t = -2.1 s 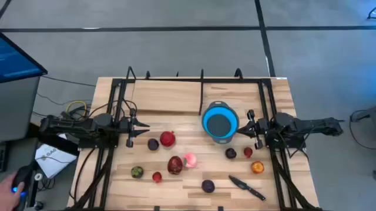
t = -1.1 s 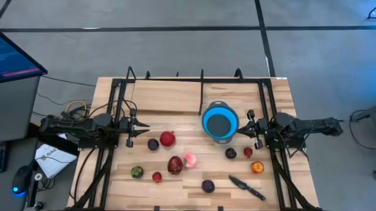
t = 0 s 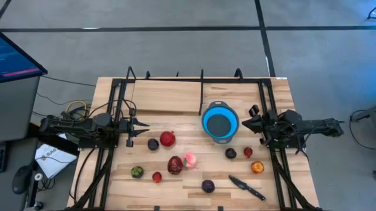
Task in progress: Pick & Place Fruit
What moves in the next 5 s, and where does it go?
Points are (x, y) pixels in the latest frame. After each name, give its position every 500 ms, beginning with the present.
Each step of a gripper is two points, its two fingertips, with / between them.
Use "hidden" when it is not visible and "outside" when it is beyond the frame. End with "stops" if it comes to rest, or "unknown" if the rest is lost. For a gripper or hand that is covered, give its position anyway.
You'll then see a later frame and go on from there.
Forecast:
blue and gray colander: (220, 123) (220, 123) (220, 123) (216, 126) (210, 131) (205, 136) (185, 133) (176, 132) (174, 131) (169, 127) (169, 113)
red pomegranate: (167, 139) (167, 139) (167, 139) (167, 139) (167, 139) (167, 139) (161, 138) (155, 135) (148, 131) (144, 129) (144, 129)
robot's left gripper: (150, 127)/(150, 130) (150, 126)/(150, 129) (150, 126)/(150, 129) (150, 126)/(149, 128) (150, 125)/(149, 128) (159, 118)/(159, 121) (169, 119)/(169, 130) (160, 114)/(164, 123) (159, 114)/(162, 121) (160, 113)/(161, 114) (161, 94)/(161, 95)
robot's right gripper: (242, 123)/(242, 123) (229, 126)/(229, 126) (238, 127)/(244, 119) (234, 113)/(241, 111) (233, 117)/(234, 117) (217, 124)/(218, 124) (196, 124)/(196, 123) (187, 120)/(188, 119) (187, 119)/(188, 119) (186, 121)/(190, 117) (195, 132)/(201, 124)

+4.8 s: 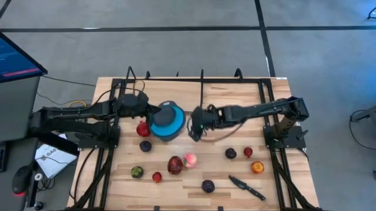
blue and gray colander: (167, 121) (172, 100) (183, 94) stops
robot's left gripper: (161, 107)/(161, 107) (170, 85)/(170, 85) (176, 78)/(177, 78) (174, 78)/(176, 78) (172, 73)/(173, 76) (160, 102)/(159, 108) (160, 118)/(159, 122) stops
robot's right gripper: (191, 127)/(197, 120) (197, 131)/(202, 124) (196, 130)/(201, 124) (195, 132)/(200, 125) (190, 156)/(191, 145) (191, 166)/(190, 151) (186, 165)/(185, 151) (188, 165)/(187, 153) (191, 159)/(191, 145) (195, 166)/(199, 153) (194, 169)/(199, 156)

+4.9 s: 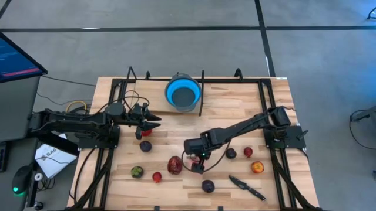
pink peach: (196, 159) (193, 159) (185, 151) (176, 141) (171, 131) (170, 128) (170, 130) (170, 131) (171, 131) (173, 129) (175, 122)
robot's left gripper: (162, 120)/(161, 124) (162, 120)/(161, 124) (162, 120)/(162, 125) (160, 127)/(158, 134) (166, 123)/(164, 139) (168, 121)/(168, 136) (169, 125)/(167, 137) (169, 126)/(167, 138) (169, 126)/(167, 138) (169, 124)/(168, 138) (166, 113)/(170, 122)
robot's right gripper: (195, 169)/(199, 157) (190, 170)/(196, 158) (188, 168)/(192, 158) (173, 147)/(173, 135) (168, 136)/(170, 125) (167, 135)/(169, 124) (167, 137)/(169, 125) (167, 138)/(170, 125) (167, 138)/(169, 126) (170, 136)/(173, 124) (172, 125)/(177, 114)

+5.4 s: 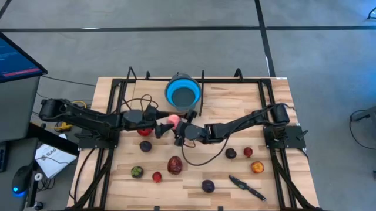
pink peach: (173, 122) (173, 119) (173, 118) (173, 119) (174, 120) (179, 100) (183, 88) stops
robot's left gripper: (171, 115)/(175, 125) (174, 115)/(178, 124) (174, 114)/(178, 122) (174, 115)/(178, 123) (175, 115)/(178, 125) (182, 87)/(188, 96) (181, 86)/(188, 93) (182, 87)/(189, 94) (180, 84)/(188, 91) stops
robot's right gripper: (171, 126)/(176, 115) (169, 124)/(175, 114) (169, 125)/(175, 113) (172, 130)/(178, 115) (185, 141)/(191, 127) (185, 145)/(193, 132) stops

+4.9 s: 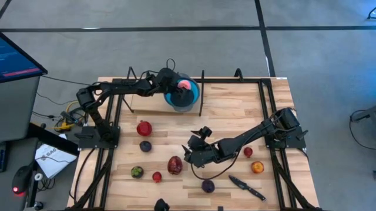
pink peach: (184, 87) (184, 86) (185, 85) (186, 86) (186, 95) (178, 93) (181, 91) stops
dark red apple: (175, 165) (175, 165) (175, 165) (175, 165) (175, 165) (175, 165) (175, 165) (175, 165) (175, 165) hidden (206, 157)
robot's left gripper: (182, 85)/(190, 91) (183, 85)/(191, 91) (183, 84)/(190, 90) (184, 82)/(191, 88) (184, 85)/(191, 92) (185, 80)/(191, 90) (170, 101)/(172, 116) (161, 129)/(162, 142) (159, 142)/(160, 152) (159, 145)/(159, 155) (159, 145)/(160, 155)
robot's right gripper: (182, 145)/(191, 132) (182, 145)/(191, 132) (182, 145)/(191, 132) (182, 146)/(191, 133) (182, 146)/(191, 133) (182, 146)/(190, 133) (179, 167)/(179, 151) (176, 174)/(173, 158) (181, 176)/(171, 164) (180, 173)/(169, 163) (179, 174)/(172, 162)

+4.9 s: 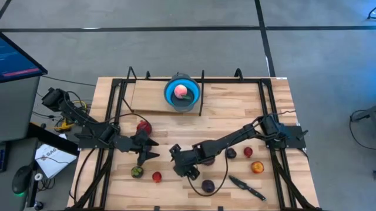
dark red apple: (207, 158) (204, 155) (201, 154) (202, 157) (198, 161) (192, 169) (186, 178) (188, 177) (189, 179) stops
robot's left gripper: (159, 145)/(160, 155) (159, 145)/(160, 155) (159, 145)/(160, 155) (159, 145)/(160, 155) (159, 144)/(160, 154) (161, 143)/(161, 154) (166, 160)/(162, 172) (178, 171)/(178, 183) (179, 177)/(182, 185) (181, 177)/(183, 185) (182, 174)/(184, 183)
robot's right gripper: (179, 172)/(172, 162) (187, 170)/(184, 154) (206, 166)/(207, 151) (211, 164)/(213, 150) (206, 163)/(203, 147) (206, 167)/(201, 153) (197, 173)/(191, 157) (199, 176)/(198, 161) (194, 184)/(195, 171) (190, 188)/(190, 174) (187, 188)/(187, 175)

